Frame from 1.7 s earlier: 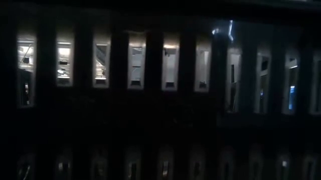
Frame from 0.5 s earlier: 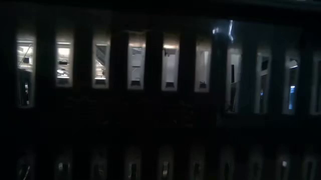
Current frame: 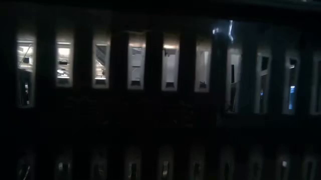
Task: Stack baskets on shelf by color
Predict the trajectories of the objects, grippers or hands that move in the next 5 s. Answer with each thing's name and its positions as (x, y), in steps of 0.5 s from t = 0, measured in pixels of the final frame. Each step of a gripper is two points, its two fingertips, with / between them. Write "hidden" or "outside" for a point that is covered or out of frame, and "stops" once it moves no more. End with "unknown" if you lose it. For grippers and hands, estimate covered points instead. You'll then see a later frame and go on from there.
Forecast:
blue slotted plastic basket: hidden hidden hidden (283, 71) (239, 49) (191, 47) (173, 62) (173, 72) (171, 74) (170, 79) (170, 85)
right gripper: outside outside outside outside (253, 39)/(256, 40) (202, 39)/(205, 40) (183, 56)/(186, 57) (183, 66)/(186, 67) (182, 68)/(185, 69) (180, 69)/(186, 70) (176, 67)/(186, 68)

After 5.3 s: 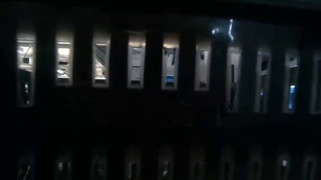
right gripper: (172, 64)/(184, 66) (165, 68)/(169, 67) (164, 70)/(168, 69) (164, 71)/(168, 70) (164, 71)/(168, 70) (164, 71)/(168, 70) (167, 56)/(170, 55) outside outside outside outside

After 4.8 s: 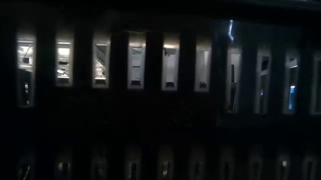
black slotted plastic basket: (160, 90) (160, 90) (160, 90) (156, 91) (152, 92) (147, 93) (164, 50) (161, 40) (160, 26) (156, 27) (157, 28)
left gripper: outside outside (73, 54)/(100, 55) (77, 62)/(98, 63) (81, 72)/(96, 72) (86, 81)/(94, 81) (107, 49)/(113, 48) (136, 45)/(139, 43) (139, 33)/(142, 31) (137, 31)/(141, 29) (137, 29)/(141, 27)
right gripper: outside outside outside outside outside outside outside outside (179, 12)/(188, 16) (172, 21)/(178, 27) (170, 26)/(174, 29)

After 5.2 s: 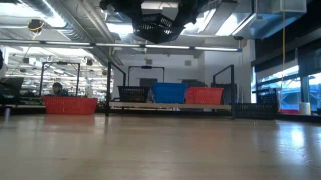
black slotted plastic basket: (159, 28) (158, 26) (158, 25) (146, 24) (137, 55) (142, 66) (142, 72) (139, 82) (135, 92) stops
left gripper: (137, 28)/(142, 26) (139, 19)/(144, 17) (140, 11)/(146, 8) outside outside outside outside outside outside outside outside
right gripper: (171, 26)/(173, 28) (169, 26)/(172, 28) (168, 26)/(171, 28) (157, 31)/(160, 33) (148, 53)/(150, 55) (151, 62)/(153, 64) (151, 67)/(153, 69) (149, 68)/(151, 69) (151, 51)/(153, 52) (157, 30)/(160, 32) outside

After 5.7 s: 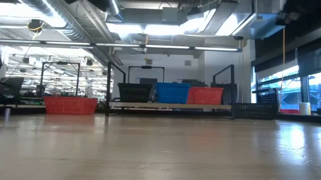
red slotted plastic basket: hidden hidden hidden hidden hidden hidden hidden hidden (204, 48) (202, 59) (200, 73)
right gripper: outside outside outside outside outside outside outside outside (213, 40)/(216, 39) (210, 53)/(213, 52) (207, 68)/(210, 67)

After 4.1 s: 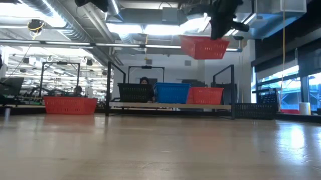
red slotted plastic basket: (204, 48) (202, 62) (200, 76) (198, 83) (202, 87) (204, 93) stops
left gripper: (105, 12)/(107, 11) (105, 13)/(108, 11) (105, 13)/(108, 11) (105, 13)/(107, 12) (99, 16)/(101, 14) (82, 18)/(86, 17) outside outside outside outside outside
right gripper: (213, 40)/(216, 39) (210, 56)/(212, 55) (206, 71)/(209, 70) (202, 77)/(205, 77) (198, 70)/(202, 71) (195, 54)/(199, 54) (192, 39)/(195, 40) (188, 24)/(192, 25) (187, 19)/(190, 19) stops

